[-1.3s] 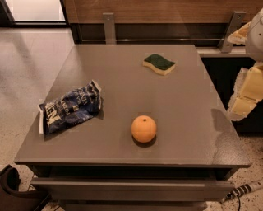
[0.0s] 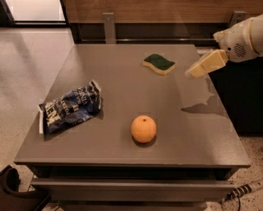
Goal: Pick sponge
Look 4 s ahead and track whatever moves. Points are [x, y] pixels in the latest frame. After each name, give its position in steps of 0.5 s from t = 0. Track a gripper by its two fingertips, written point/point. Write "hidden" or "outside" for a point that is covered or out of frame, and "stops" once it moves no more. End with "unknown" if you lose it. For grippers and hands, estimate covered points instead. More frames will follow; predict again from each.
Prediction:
robot gripper: [187, 75]/[214, 36] [176, 70]/[205, 37] [171, 69]/[202, 39] [166, 71]/[196, 42] [157, 76]/[185, 51] [152, 77]/[176, 55] [153, 71]/[165, 60] stops

